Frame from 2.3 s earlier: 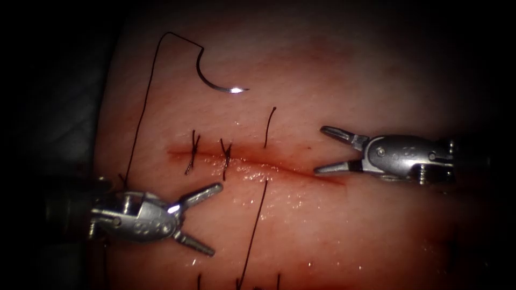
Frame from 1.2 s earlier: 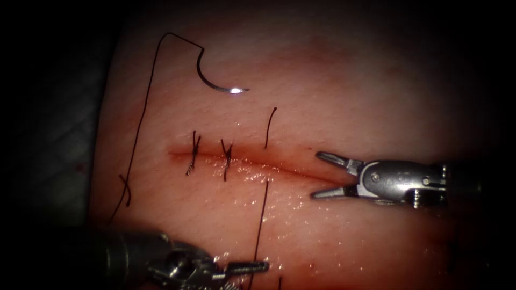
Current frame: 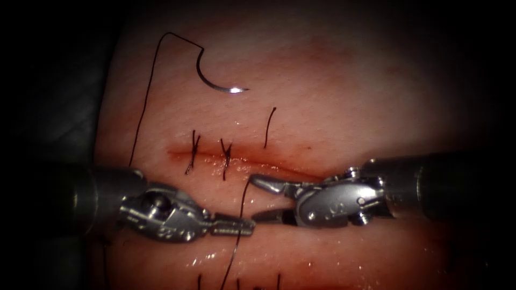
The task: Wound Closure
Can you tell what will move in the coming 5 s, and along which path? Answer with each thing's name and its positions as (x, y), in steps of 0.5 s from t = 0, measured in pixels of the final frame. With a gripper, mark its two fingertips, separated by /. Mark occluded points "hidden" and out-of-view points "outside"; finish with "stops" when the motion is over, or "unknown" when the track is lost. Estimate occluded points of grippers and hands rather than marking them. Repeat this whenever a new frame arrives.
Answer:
black suture thread: (176, 177) (176, 177) (187, 177) (193, 177) (197, 176) (200, 176) (199, 176) (193, 172) (183, 166) (176, 161) (177, 160)
left gripper: (253, 225)/(252, 231) (256, 226)/(254, 233) (262, 215)/(242, 265) (268, 228)/(244, 278) (274, 249)/(250, 285) (275, 267)/(254, 289) (257, 276)/(249, 286) (224, 266)/(222, 271) (182, 244)/(181, 249) (152, 221)/(151, 228) (169, 200)/(168, 207)
right gripper: (252, 179)/(252, 218) (231, 196)/(231, 209) (270, 172)/(270, 179) (288, 157)/(288, 164) (297, 147)/(297, 154) (303, 140)/(303, 146) (300, 142)/(300, 148) (312, 145)/(312, 152) (333, 148)/(332, 156) (341, 151)/(340, 160) (297, 156)/(297, 164)

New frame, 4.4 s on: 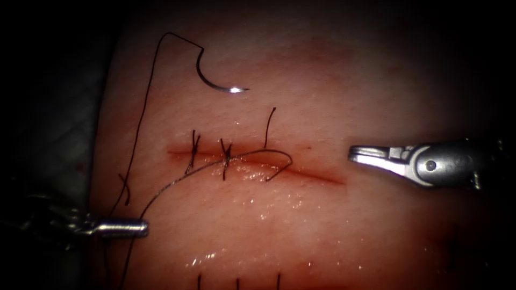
black suture thread: (176, 161) (177, 161) (178, 160) (180, 161) (185, 166) (188, 169) (186, 163) (186, 162) (187, 162) (191, 164) (194, 164)
left gripper: (148, 226)/(148, 232) (165, 205)/(165, 211) (182, 184)/(182, 190) (203, 171)/(203, 177) (234, 191)/(233, 197) (252, 224)/(250, 231) (236, 163)/(235, 169) (237, 148)/(236, 154) (238, 145)/(237, 151) (249, 179)/(249, 185) (264, 192)/(263, 198)
right gripper: (350, 151)/(349, 160) (306, 155)/(306, 163) (262, 159)/(262, 166) (226, 160)/(226, 167) (227, 139)/(226, 162) (243, 127)/(239, 172) (232, 154)/(231, 189) (227, 163)/(229, 194) (226, 165)/(231, 194) (241, 158)/(241, 191) (255, 145)/(244, 174)

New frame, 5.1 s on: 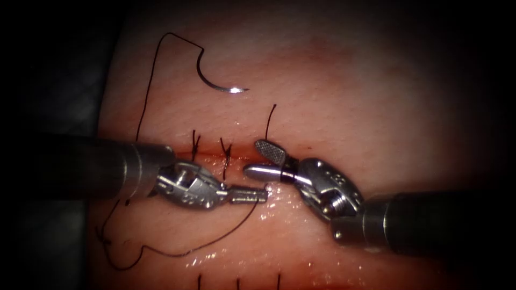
black suture thread: (194, 164) (194, 159) (195, 155) (193, 152) (192, 155) (191, 138) (194, 123) (196, 116) (198, 110) (201, 106) (201, 103)
left gripper: (267, 193)/(266, 200) (273, 167)/(272, 173) (275, 155)/(274, 161) (274, 151)/(274, 157) (257, 147)/(256, 153) (261, 80)/(260, 86) (269, 33)/(269, 38) (270, 16)/(270, 21) (276, 3)/(276, 7) outside outside
right gripper: (257, 143)/(244, 170) (268, 123)/(252, 147) (273, 114)/(256, 135) (268, 106)/(250, 122) (265, 129)/(261, 134) (261, 147)/(257, 152) (259, 162)/(254, 166) (257, 174)/(251, 178) (257, 187)/(251, 191) (258, 194)/(252, 198) (258, 198)/(252, 202)

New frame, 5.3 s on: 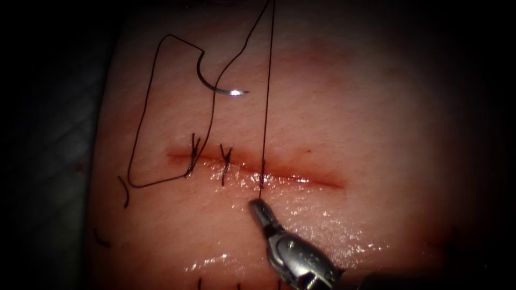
black suture thread: (200, 103) (193, 115) (191, 123) (191, 131) (192, 136) (193, 139) (196, 140) (200, 134) (198, 137) stops
left gripper: outside (248, 37)/(247, 43) (240, 79)/(239, 85) (230, 131)/(229, 139) (231, 160)/(230, 168) (240, 172)/(239, 180) (250, 177)/(250, 184) (265, 151)/(264, 158) (251, 147)/(250, 154) (248, 147)/(248, 153) (242, 153)/(241, 159)
right gripper: (257, 199)/(251, 203) (270, 209)/(241, 235) (256, 197)/(234, 218) (235, 179)/(228, 190) (219, 161)/(218, 168) (207, 143)/(206, 150) (202, 126)/(202, 134) (231, 115)/(230, 122) (245, 159)/(256, 173) (236, 181)/(264, 213) (247, 188)/(279, 214)

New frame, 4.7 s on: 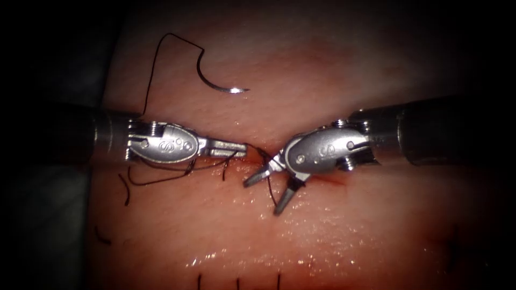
black suture thread: (198, 139) (195, 140) (193, 142) (191, 147) (188, 155) (185, 166) (185, 173) (187, 178) (189, 180) (191, 179) (188, 170)
left gripper: (247, 148)/(246, 155) (239, 156)/(238, 163) (235, 163)/(234, 169) (234, 186)/(233, 193) (232, 222)/(231, 228) (229, 265)/(227, 272) outside outside outside outside outside
right gripper: (245, 184)/(277, 213) (248, 191)/(281, 214) (250, 193)/(281, 217) (255, 201)/(266, 212) (260, 189)/(263, 194) (264, 163)/(268, 168) (265, 150)/(269, 155) (262, 144)/(266, 149) (260, 139)/(264, 145) (257, 140)/(261, 146) (242, 157)/(244, 164)

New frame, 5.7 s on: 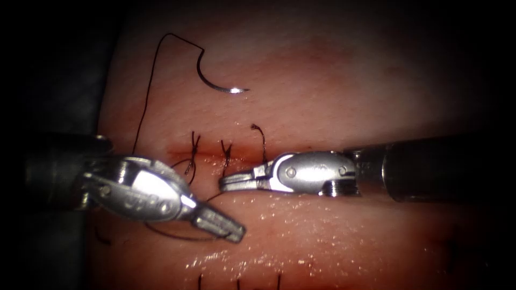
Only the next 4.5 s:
black suture thread: (185, 157) (186, 148) (187, 138) (189, 137) (191, 139) (197, 140) stops
left gripper: (244, 230)/(239, 240) (238, 186)/(234, 195) (232, 142)/(229, 150) (233, 149)/(230, 156) (238, 176)/(235, 182) (253, 186)/(252, 193) (262, 185)/(260, 192) stops
right gripper: (220, 181)/(221, 189) (208, 194)/(209, 202) (197, 208)/(197, 216) (210, 187)/(210, 195) (229, 159)/(227, 167) (263, 140)/(253, 151) (275, 125)/(258, 139) (268, 119)/(250, 133) (258, 122)/(247, 131) (251, 126)/(250, 129)

